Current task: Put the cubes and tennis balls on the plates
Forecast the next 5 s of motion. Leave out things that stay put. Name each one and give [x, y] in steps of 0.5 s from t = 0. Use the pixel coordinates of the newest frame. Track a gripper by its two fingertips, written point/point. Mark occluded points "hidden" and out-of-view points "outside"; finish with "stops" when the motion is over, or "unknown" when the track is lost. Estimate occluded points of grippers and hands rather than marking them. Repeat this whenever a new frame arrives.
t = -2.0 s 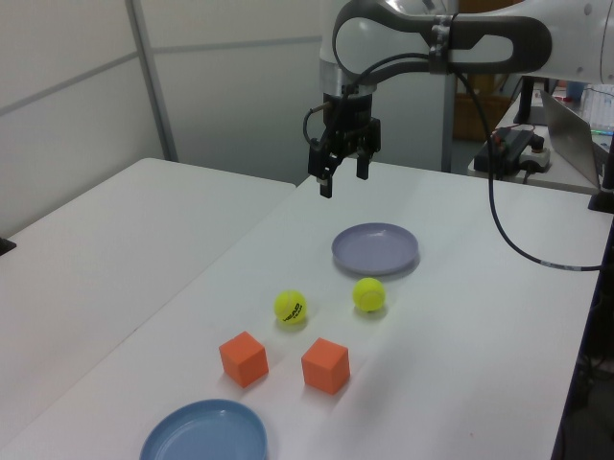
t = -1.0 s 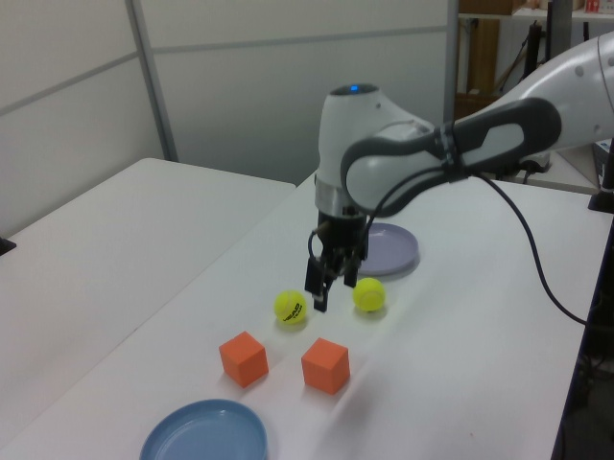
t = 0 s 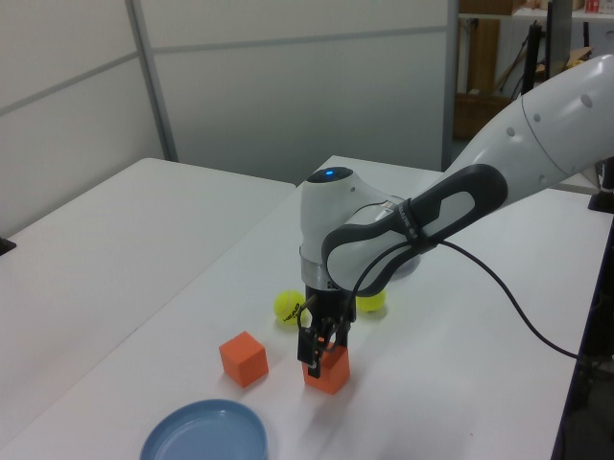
orange cube: [325, 365] [320, 363] [282, 351] [228, 377] [215, 422] [211, 440] stops
gripper: [341, 348]/[316, 375] [338, 360]/[315, 385] [296, 337]/[277, 355] [239, 366]/[216, 387] [224, 423]/[200, 449] [227, 412]/[190, 447] [227, 355]/[183, 378] [247, 322]/[205, 341] [254, 319]/[213, 339] [262, 338]/[223, 360] [262, 352]/[232, 370]

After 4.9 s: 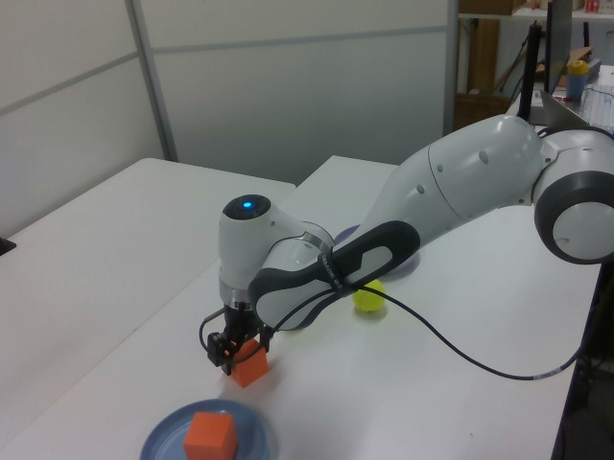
orange cube: [244, 359] [238, 350] [212, 367] [209, 390] [218, 406] [217, 407] stops
gripper: [265, 348]/[228, 370] [251, 344]/[226, 359] [216, 344]/[188, 361] [223, 385]/[194, 406] [231, 400]/[205, 424] [231, 400]/[204, 423] [225, 395]/[195, 420] [228, 385]/[186, 420] [222, 306]/[172, 323] [283, 236]/[242, 244] [302, 266]/[264, 276]

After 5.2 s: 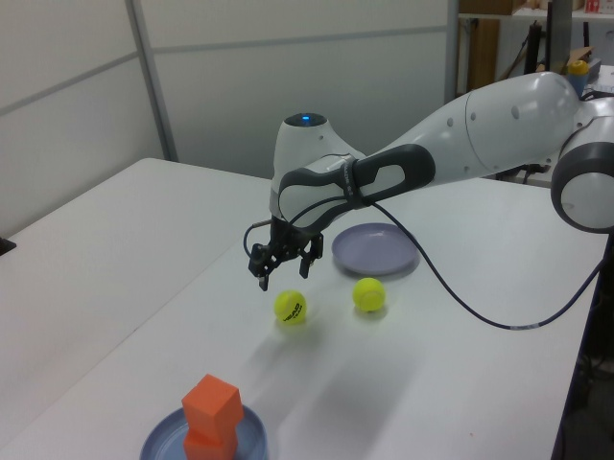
tennis ball with black logo: [290, 307] [290, 307] [289, 302] [287, 295] [338, 238] [370, 234] [375, 238] stops
plain yellow tennis ball: [368, 294] [368, 294] [368, 294] [368, 294] [368, 294] [368, 294] [368, 294] [368, 294] [368, 294] [368, 296] [369, 257]
gripper: [303, 276]/[266, 288] [304, 287]/[268, 300] [306, 297]/[272, 310] [303, 297]/[279, 307] [348, 222]/[324, 230] [390, 233]/[367, 241] [386, 219]/[353, 230] [364, 240]/[331, 254] [376, 278]/[344, 295] [381, 290]/[356, 303] [381, 250]/[358, 261]

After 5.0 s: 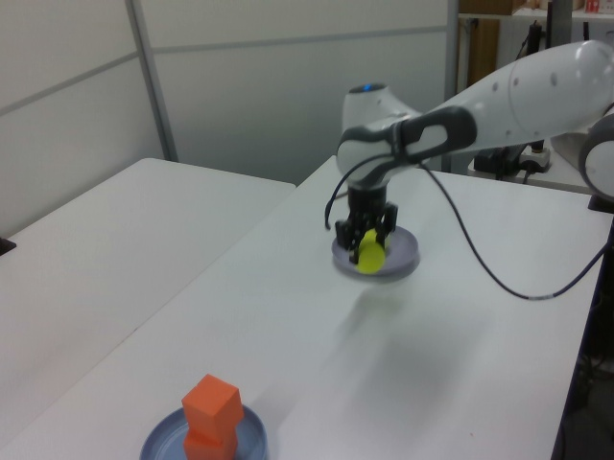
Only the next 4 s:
plain yellow tennis ball: [369, 257] [384, 252] [385, 253] stops
gripper: [381, 250]/[358, 261] [400, 242]/[376, 251] [398, 241]/[371, 252] [376, 188]/[341, 197] [370, 166]/[334, 176] [375, 167]/[338, 177] stops

